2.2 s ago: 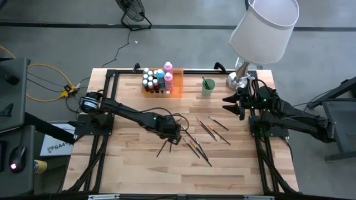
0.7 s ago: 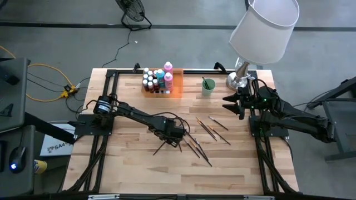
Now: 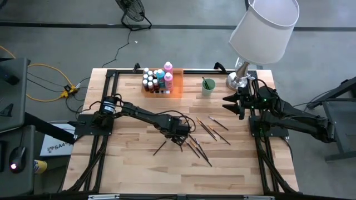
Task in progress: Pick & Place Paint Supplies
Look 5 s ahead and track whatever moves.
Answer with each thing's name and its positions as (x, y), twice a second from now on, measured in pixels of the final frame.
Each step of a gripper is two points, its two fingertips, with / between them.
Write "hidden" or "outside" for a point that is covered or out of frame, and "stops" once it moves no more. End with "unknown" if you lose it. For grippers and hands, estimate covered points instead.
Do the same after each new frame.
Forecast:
thin dark paintbrush: (162, 146) (162, 146) (162, 146) (162, 145) (169, 142) (186, 124) (196, 115) (197, 114) (197, 113) (197, 113) (202, 105)
robot's left gripper: (168, 134)/(173, 138) (165, 137)/(170, 141) (168, 139)/(169, 140) (170, 139)/(170, 139) (178, 135)/(178, 135) (203, 122)/(203, 122) (213, 108)/(213, 108) (214, 107)/(214, 107) (214, 107)/(214, 107) (214, 107)/(214, 107) (211, 105)/(212, 109)
robot's right gripper: (222, 105)/(222, 99) (222, 105)/(222, 99) (222, 105)/(222, 99) (222, 105)/(222, 99) (222, 105)/(222, 99) (222, 105)/(222, 99) (222, 113)/(221, 106) (213, 113)/(213, 104) (205, 113)/(205, 105) (208, 110)/(208, 110) (207, 106)/(207, 106)

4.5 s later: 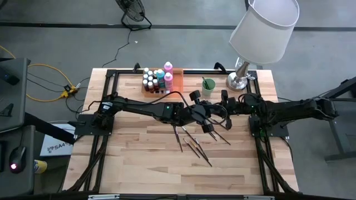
thin dark paintbrush: (197, 113) (202, 105) (207, 94) (210, 84) (208, 85) stops
robot's left gripper: (214, 107)/(214, 107) (211, 105)/(212, 109) (182, 95)/(186, 101) (184, 102)/(187, 108) (188, 103)/(191, 109) (177, 103)/(181, 109) (176, 104)/(179, 109) (169, 103)/(173, 106) (166, 105)/(171, 108) (165, 113)/(170, 113) (166, 117)/(172, 117)
robot's right gripper: (208, 110)/(208, 110) (207, 106)/(207, 106) (214, 85)/(214, 85) (212, 80)/(212, 80) (210, 82)/(211, 81) (209, 83)/(211, 81) (213, 88)/(217, 82) (222, 97)/(224, 90) (225, 96)/(226, 89) stops

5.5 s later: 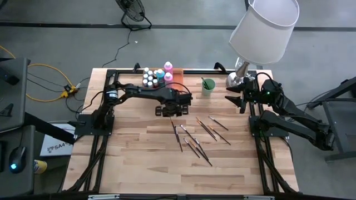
orange-tipped paintbrush: (174, 130) (174, 130) (174, 130) (174, 130) (172, 131) (171, 131) (181, 117) (191, 103) (195, 97) (199, 91) (200, 90)
robot's left gripper: (170, 116)/(176, 116) (167, 117)/(173, 116) (167, 117)/(172, 117) (170, 119)/(171, 119) (171, 120)/(171, 120) (174, 118)/(174, 118) (184, 106)/(184, 106) (199, 97)/(199, 97) (206, 90)/(206, 90) (208, 87)/(208, 87) (208, 87)/(208, 87)
robot's right gripper: (225, 96)/(226, 89) (225, 96)/(226, 89) (225, 96)/(226, 89) (225, 96)/(226, 89) (225, 96)/(226, 89) (225, 96)/(226, 89) (225, 96)/(226, 89) (225, 96)/(226, 89) (223, 97)/(224, 90) (210, 97)/(210, 89) (203, 94)/(204, 86)

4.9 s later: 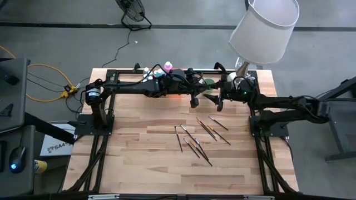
orange-tipped paintbrush: (200, 90) (200, 90) (200, 89) (208, 81) stops
robot's left gripper: (208, 87)/(208, 87) (208, 88)/(208, 88) (208, 88)/(208, 91) (194, 83)/(196, 91) (193, 84)/(194, 92) (191, 85)/(192, 93) (186, 87)/(188, 94) (178, 95)/(182, 100) (179, 105)/(184, 110) (174, 113)/(181, 115) (173, 123)/(179, 124)
robot's right gripper: (203, 94)/(204, 86) (203, 90)/(204, 88) (204, 87)/(204, 87) (209, 77)/(209, 76) (211, 76)/(212, 76) (210, 79)/(213, 76) (219, 84)/(222, 80) (227, 91)/(229, 86) (230, 101)/(230, 95) (228, 97)/(229, 92) (228, 97)/(229, 92)

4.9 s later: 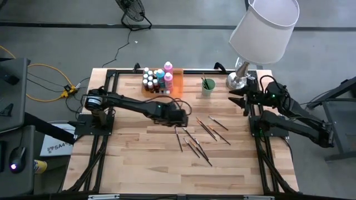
dark paintbrush with silver ferrule: (179, 139) (179, 139) (179, 139) (179, 139) (178, 139) (177, 139) (175, 139) (173, 138) (172, 133) (171, 133) (177, 128)
robot's left gripper: (173, 122)/(180, 122) (172, 127)/(179, 127) (171, 128)/(178, 127) (168, 132)/(175, 131) (171, 132)/(174, 132) (173, 133)/(174, 133) (174, 132)/(174, 132) (177, 130)/(177, 130) (178, 126)/(178, 126) (179, 125)/(179, 125) (184, 123)/(184, 123)
robot's right gripper: (228, 97)/(229, 92) (228, 98)/(228, 92) (228, 98)/(228, 92) (228, 97)/(228, 92) (228, 97)/(228, 92) (228, 97)/(228, 92) (228, 97)/(228, 92) (228, 97)/(228, 92) (228, 97)/(228, 91) (227, 98)/(228, 93) (218, 115)/(218, 110)

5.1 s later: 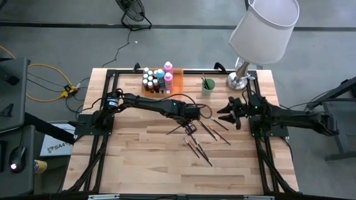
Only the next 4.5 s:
dark paintbrush with silver ferrule: (179, 127) (191, 118) (192, 118) (192, 118) (192, 118) (192, 118) (193, 118) (196, 116) (204, 103) (213, 84)
robot's left gripper: (187, 121)/(187, 121) (200, 111)/(200, 111) (201, 111)/(201, 111) (201, 111)/(201, 111) (200, 111)/(200, 111) (201, 112)/(201, 112) (200, 111)/(201, 113) (191, 102)/(193, 106) (188, 102)/(190, 107) (176, 103)/(178, 108)
robot's right gripper: (218, 117)/(217, 112) (214, 116)/(214, 110) (206, 115)/(206, 109) (202, 115)/(203, 109) (203, 113)/(203, 111) (203, 113)/(203, 113) (203, 113)/(203, 113) (204, 112)/(204, 112) (209, 102)/(209, 102) (221, 80)/(221, 80)

